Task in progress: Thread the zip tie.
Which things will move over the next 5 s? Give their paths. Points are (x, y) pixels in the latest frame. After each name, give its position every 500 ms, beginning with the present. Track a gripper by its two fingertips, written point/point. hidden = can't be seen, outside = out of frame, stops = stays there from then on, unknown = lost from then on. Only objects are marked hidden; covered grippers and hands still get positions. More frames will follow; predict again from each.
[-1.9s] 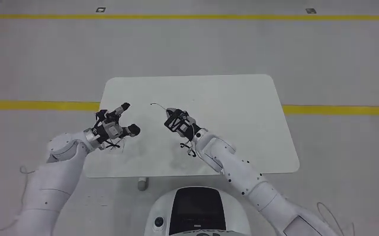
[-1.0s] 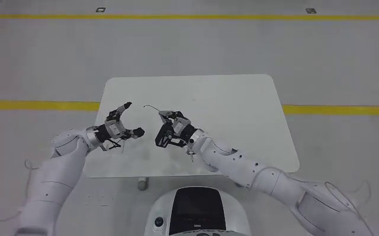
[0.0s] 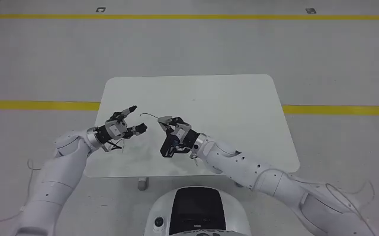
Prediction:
black zip tie: (150, 115) (150, 117) (150, 119) (150, 119) (149, 120) (147, 117) (147, 119) (147, 121) (151, 121) (155, 124) (158, 126)
robot's left gripper: (147, 129)/(134, 105) (145, 121)/(141, 114) (145, 121)/(141, 114) (143, 118)/(143, 118) (139, 116)/(139, 116) (138, 114)/(138, 114) (136, 119)/(136, 119) (136, 116)/(135, 115) (140, 119)/(140, 119) (144, 119)/(144, 119) (148, 124)/(148, 123)
robot's right gripper: (158, 119)/(158, 119) (157, 120)/(158, 120) (157, 122)/(157, 122) (157, 123)/(157, 122) (155, 138)/(166, 112) (157, 143)/(174, 110) (156, 118)/(170, 114) (159, 120)/(166, 127) (162, 121)/(159, 139) (165, 120)/(159, 140) (161, 126)/(158, 147)

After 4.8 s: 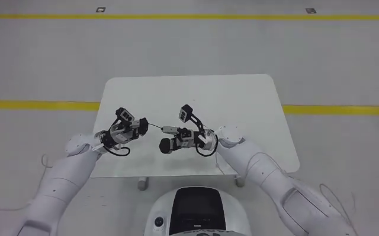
black zip tie: (158, 126) (158, 126) (157, 127) (160, 129) (161, 130) (163, 132) (165, 133) (165, 132) (165, 132) (165, 130) (167, 134)
robot's left gripper: (149, 123)/(148, 122) (149, 124)/(149, 124) (147, 123)/(147, 123) (151, 126)/(151, 126) (152, 128)/(152, 127) (154, 130)/(154, 130) (156, 132)/(156, 132) (155, 132)/(155, 132) (156, 134)/(147, 123) (157, 139)/(139, 119) (154, 138)/(143, 122)
robot's right gripper: (164, 128)/(160, 147) (160, 123)/(158, 144) (160, 116)/(158, 137) (159, 118)/(156, 133) (155, 123)/(154, 133) (155, 126)/(155, 133) (155, 129)/(155, 132) (155, 132)/(155, 132) (157, 130)/(157, 131) (158, 129)/(158, 129) (160, 133)/(160, 134)

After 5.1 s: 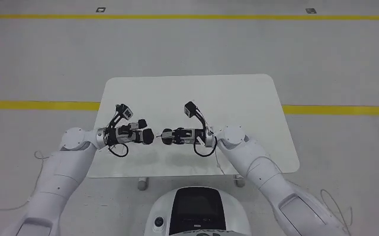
robot's left gripper: (154, 137)/(145, 123) (155, 138)/(148, 126) (154, 140)/(146, 128) (157, 139)/(145, 127) (159, 140)/(147, 127) (159, 138)/(147, 125) (160, 135)/(154, 129) (159, 135)/(157, 131) (159, 134)/(158, 132) stops

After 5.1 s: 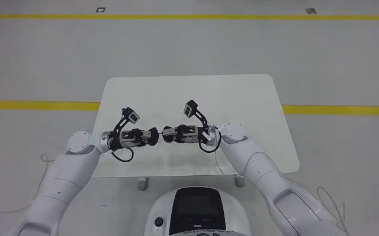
robot's left gripper: (159, 135)/(159, 134) (159, 135)/(159, 135) (159, 136)/(159, 135) (161, 139)/(161, 138) (161, 139)/(161, 139) (161, 139)/(161, 139) (161, 139)/(161, 139) (162, 140)/(161, 140) (162, 140)/(162, 140) (161, 144)/(152, 132) (156, 140)/(147, 125)
robot's right gripper: (161, 133)/(161, 133) (162, 133)/(161, 134) (169, 125)/(165, 142) (165, 128)/(163, 140) (162, 134)/(162, 137) (161, 135)/(160, 136) (161, 135)/(161, 136) (161, 136)/(161, 136) (161, 136)/(161, 136) (162, 135)/(162, 135) (162, 133)/(162, 133)

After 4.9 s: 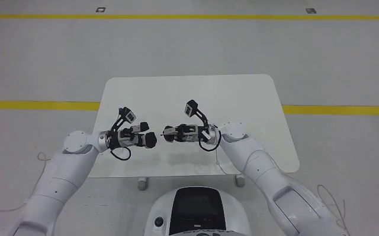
black zip tie: (172, 133) (175, 136) (175, 138) (175, 139) (176, 137) (176, 139) stops
robot's left gripper: (156, 140)/(147, 126) (131, 126)/(127, 113) (121, 131)/(121, 120) (103, 141)/(118, 124) (105, 140)/(123, 123) (99, 144)/(120, 127) (97, 144)/(119, 128) (100, 142)/(123, 127) (107, 138)/(119, 131) (110, 136)/(114, 134) (108, 139)/(114, 136)
robot's right gripper: (162, 132)/(162, 133) (166, 134)/(166, 134) (166, 135)/(166, 135) (167, 137)/(167, 137) stops

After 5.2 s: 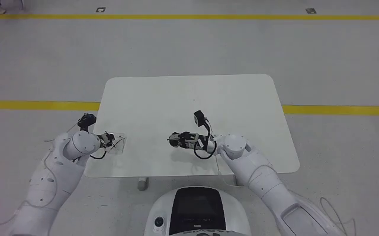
black zip tie: (178, 140) (178, 140) (178, 140) (178, 140) (178, 140) (178, 140) (178, 140) (177, 140) (164, 144) (163, 140) (165, 134)
black zip tie: (111, 140) (111, 140) (111, 140) (111, 140) (110, 139) (110, 138) (111, 134) (115, 131) (123, 119) (128, 116) (130, 116)
robot's left gripper: (110, 139)/(114, 137) (107, 139)/(112, 137) (107, 140)/(113, 138) (108, 139)/(113, 138) (109, 140)/(110, 139) (108, 139)/(109, 139) (111, 136)/(111, 136) (114, 133)/(114, 133) (126, 118)/(126, 118) (131, 117)/(131, 117) (134, 115)/(134, 115)
robot's right gripper: (168, 137)/(169, 137) (168, 137)/(169, 137) (168, 137)/(169, 137) (168, 137)/(169, 137) (168, 137)/(169, 137) (168, 137)/(169, 137) (168, 137)/(169, 137) (168, 137)/(169, 137) (151, 146)/(151, 146) (152, 141)/(152, 141) (155, 128)/(156, 128)

